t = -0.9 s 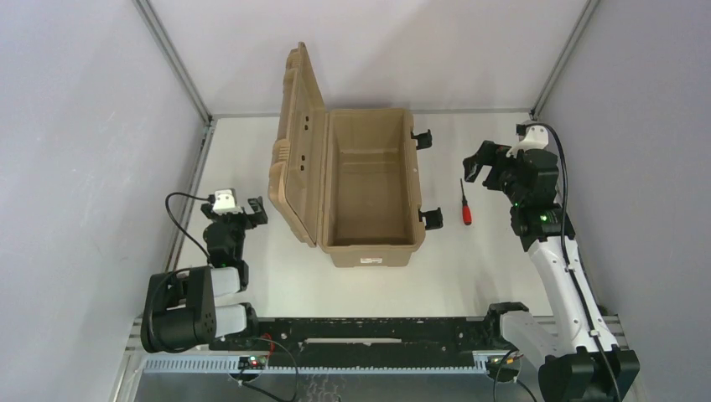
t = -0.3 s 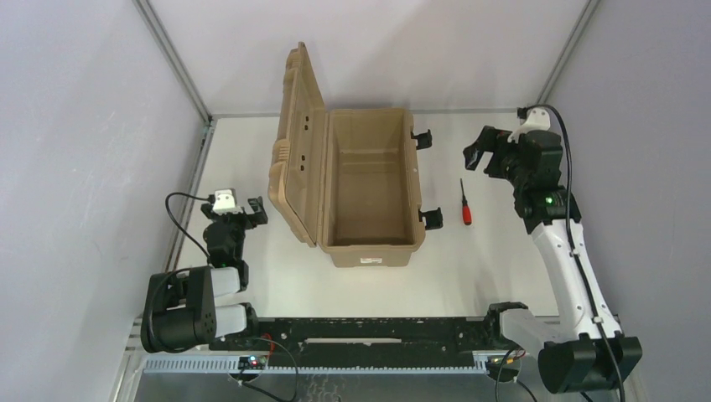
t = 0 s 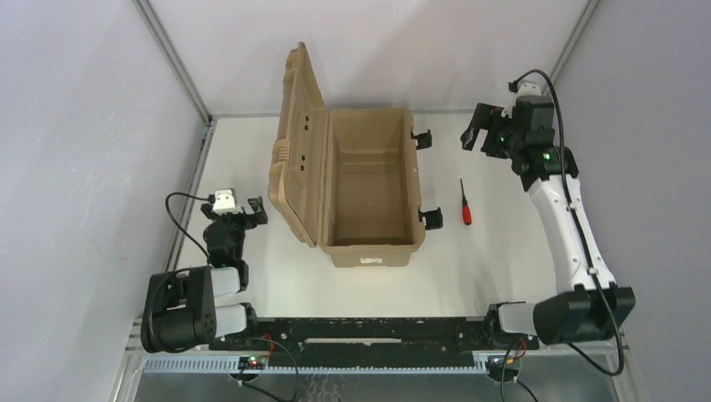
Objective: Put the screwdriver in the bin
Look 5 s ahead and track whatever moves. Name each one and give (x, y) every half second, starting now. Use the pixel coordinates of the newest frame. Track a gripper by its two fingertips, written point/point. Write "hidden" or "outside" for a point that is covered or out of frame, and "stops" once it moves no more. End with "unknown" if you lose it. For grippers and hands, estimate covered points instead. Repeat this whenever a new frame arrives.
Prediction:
red-handled screwdriver: (465, 204) (465, 204) (465, 204) (465, 204) (465, 204) (463, 201) (464, 174) (453, 149) (421, 126) (391, 138) (378, 164)
right gripper: (465, 148)/(488, 154) (454, 169)/(487, 174) (452, 204)/(480, 208) (457, 209)/(477, 211) (460, 209)/(473, 211) (459, 206)/(468, 208) (459, 180)/(469, 184) (449, 156)/(459, 161) (417, 136)/(428, 141) (385, 146)/(396, 150) (374, 168)/(384, 171)

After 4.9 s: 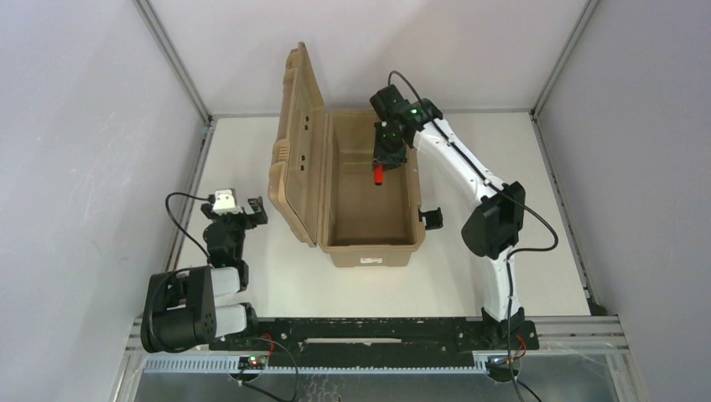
red-handled screwdriver: (379, 161) (375, 181) (373, 191) stops
right gripper: (374, 165)/(384, 169) (369, 186)/(380, 187) (368, 195)/(379, 196) (367, 198)/(378, 199) (363, 200)/(381, 201) (358, 182)/(386, 183) (365, 157)/(393, 158) (405, 123)/(425, 125) (454, 133)/(473, 139) (462, 151)/(479, 157) (454, 170)/(471, 174)

